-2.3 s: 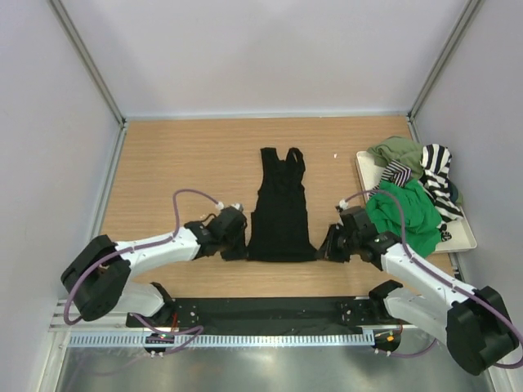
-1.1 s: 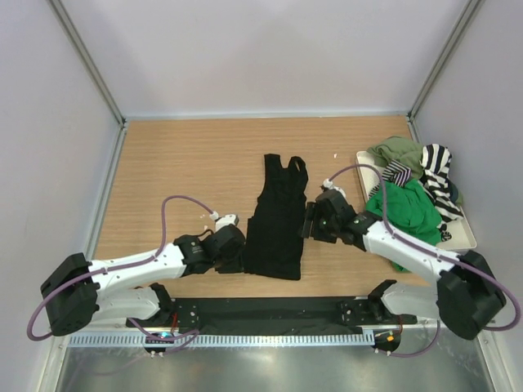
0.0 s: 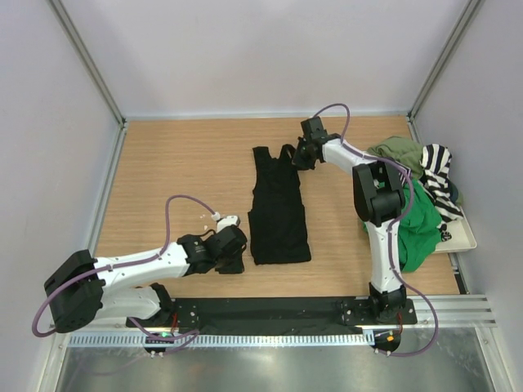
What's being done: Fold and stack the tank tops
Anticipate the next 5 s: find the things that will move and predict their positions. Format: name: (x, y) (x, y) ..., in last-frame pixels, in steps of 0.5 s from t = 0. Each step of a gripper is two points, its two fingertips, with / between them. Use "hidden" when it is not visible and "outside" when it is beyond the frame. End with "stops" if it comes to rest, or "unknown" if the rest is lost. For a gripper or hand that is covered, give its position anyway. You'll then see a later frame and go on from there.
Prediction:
black tank top: (279, 211) (279, 209) (279, 209) (279, 209) (279, 209) (279, 211) (279, 211) (278, 215) (276, 221) (278, 222) (281, 220)
robot's left gripper: (238, 268)/(243, 268) (243, 265)/(251, 265) (252, 259)/(261, 259) (257, 260)/(261, 260) (258, 259)/(258, 259) (255, 262)/(263, 263) (258, 267)/(259, 267) (258, 266)/(258, 266) (258, 262)/(259, 262) (260, 259)/(261, 259) (262, 244)/(263, 244)
robot's right gripper: (293, 168)/(293, 168) (297, 174)/(307, 177) (299, 245)/(311, 245) (304, 254)/(310, 255) (311, 255)/(311, 255) (307, 259)/(317, 259) (307, 263)/(309, 263) (308, 263)/(309, 263) (311, 252)/(311, 252) (313, 237)/(313, 237) (314, 223)/(314, 223)

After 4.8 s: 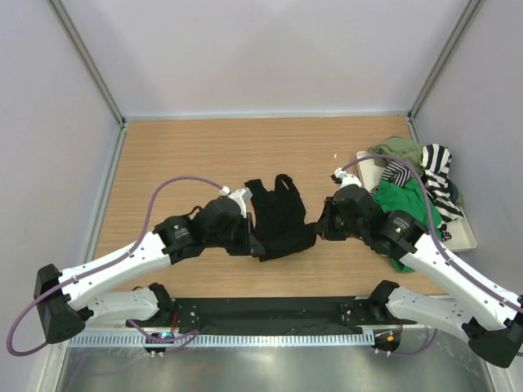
black tank top: (280, 220) (282, 218) (282, 212) (282, 199) (274, 181) (272, 176) (272, 176) (272, 176) (272, 176) (255, 169) (195, 177)
robot's left gripper: (264, 250)/(264, 250) (259, 232)/(259, 232) (260, 211)/(260, 211) (258, 194)/(258, 194) (238, 167)/(247, 156) (232, 172)/(249, 156) (226, 192)/(247, 181) (234, 195)/(250, 186) (242, 184)/(252, 176) (243, 167)/(243, 167) (161, 188)/(163, 184)
robot's right gripper: (315, 229)/(315, 229) (307, 211)/(308, 211) (310, 186)/(310, 186) (300, 168)/(300, 168) (272, 139)/(283, 141) (278, 149)/(296, 153) (291, 180)/(309, 184) (299, 188)/(317, 191) (310, 184)/(327, 188) (315, 184)/(332, 188) (322, 183)/(340, 188)

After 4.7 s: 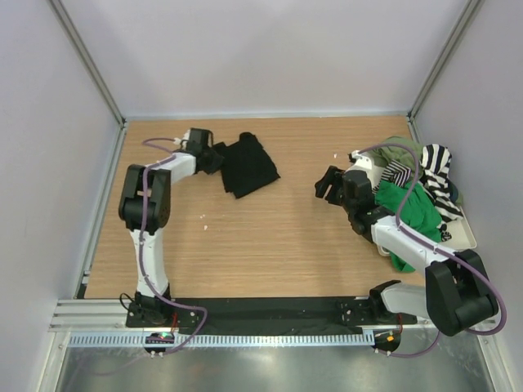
black tank top: (246, 166) (167, 184) (166, 184) stops
bright green tank top: (402, 220) (402, 220) (400, 222) (398, 223) (380, 216) (285, 174) (236, 188) (233, 205) (230, 216) (230, 222) (232, 225)
robot's left gripper: (222, 166)/(222, 166) (149, 203)/(156, 181) (150, 191)/(163, 167) (199, 208)/(220, 194) (213, 211)/(236, 205) (201, 206)/(225, 201) (183, 206)/(208, 197) (185, 212)/(209, 203) (195, 204)/(216, 199) (197, 208)/(223, 201) (224, 210)/(242, 207)
robot's right gripper: (317, 184)/(334, 188) (326, 182)/(343, 188) (362, 179)/(388, 196) (396, 201)/(410, 217) (404, 181)/(405, 181) (310, 107)/(311, 107) (297, 178)/(316, 180) (274, 196)/(294, 195) (273, 219)/(273, 219) (269, 236)/(285, 231) (270, 222)/(282, 220)

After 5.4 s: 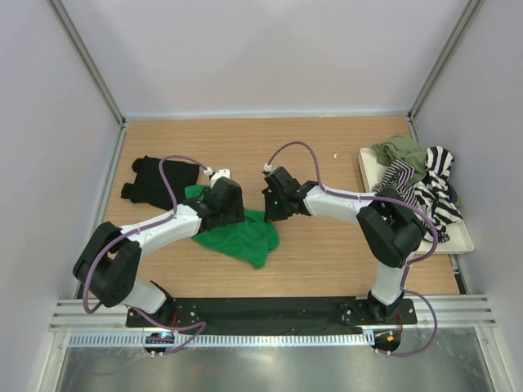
bright green tank top: (233, 228) (237, 226) (251, 173) (253, 213) (253, 213) (253, 213) (253, 213) (253, 213) (253, 213) (253, 208) (247, 176)
robot's left gripper: (223, 216)/(241, 215) (233, 206)/(234, 206) (196, 162)/(196, 161) (166, 225)/(186, 210) (198, 228)/(214, 221) (212, 217)/(225, 214) (217, 219)/(229, 216) (225, 222)/(233, 221) (233, 221)/(236, 221) (234, 210)/(234, 210) (216, 144)/(216, 144)
robot's right gripper: (267, 220)/(267, 220) (286, 207)/(286, 207) (331, 173)/(333, 174) (329, 212)/(344, 216) (325, 228)/(337, 231) (322, 226)/(328, 228) (326, 223)/(326, 223) (326, 226)/(327, 226) (326, 226)/(327, 227) (326, 219)/(326, 219) (326, 148)/(326, 148)

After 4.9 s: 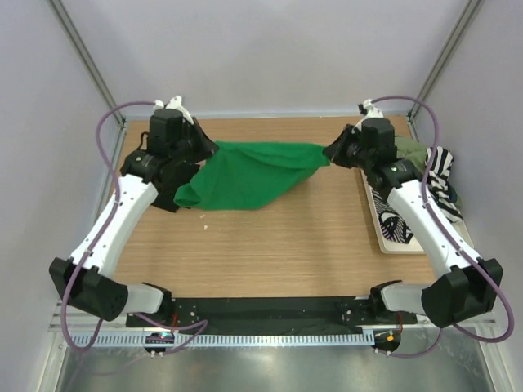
bright green tank top: (248, 173) (237, 200) (222, 262) (226, 263) (226, 264) (226, 264) (240, 216) (243, 197) (261, 242) (273, 241) (280, 204)
robot's left gripper: (218, 147)/(218, 147) (162, 169)/(163, 169) (219, 180)/(219, 180) (218, 183)/(218, 183) (211, 188)/(211, 187) (210, 188)/(211, 188) (203, 160)/(204, 160) (174, 175)/(174, 175) (199, 172)/(199, 172) (235, 183)/(236, 182) (236, 153)/(255, 146)
robot's right gripper: (325, 152)/(325, 152) (346, 169)/(347, 169) (325, 179)/(325, 179) (287, 215)/(299, 216) (264, 228)/(273, 229) (262, 232)/(262, 232) (289, 165)/(290, 165) (333, 179)/(333, 179) (336, 178)/(336, 178) (328, 182)/(328, 182) (324, 144)/(340, 151)

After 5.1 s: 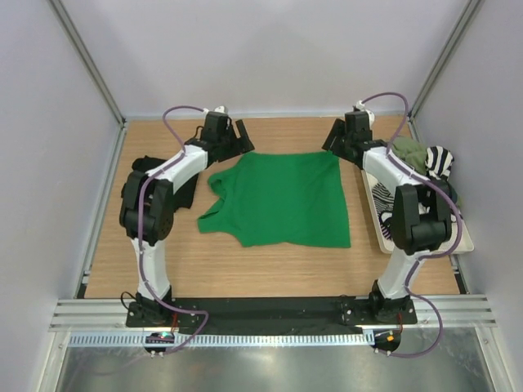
robot's left gripper: (234, 154)/(253, 147) (210, 172)/(228, 166) (210, 188)/(221, 183) (210, 180)/(211, 180) (200, 168)/(206, 166) (192, 167)/(207, 160) (205, 181)/(212, 178) (189, 176)/(196, 173) (186, 175)/(199, 169) (183, 179)/(204, 168) (184, 226)/(202, 215)
robot's right gripper: (325, 146)/(341, 153) (337, 190)/(352, 196) (336, 218)/(349, 224) (341, 226)/(352, 232) (343, 234)/(353, 239) (339, 236)/(347, 241) (340, 239)/(345, 242) (351, 238)/(351, 238) (353, 240)/(354, 240) (342, 235)/(346, 238) (338, 239)/(345, 244)

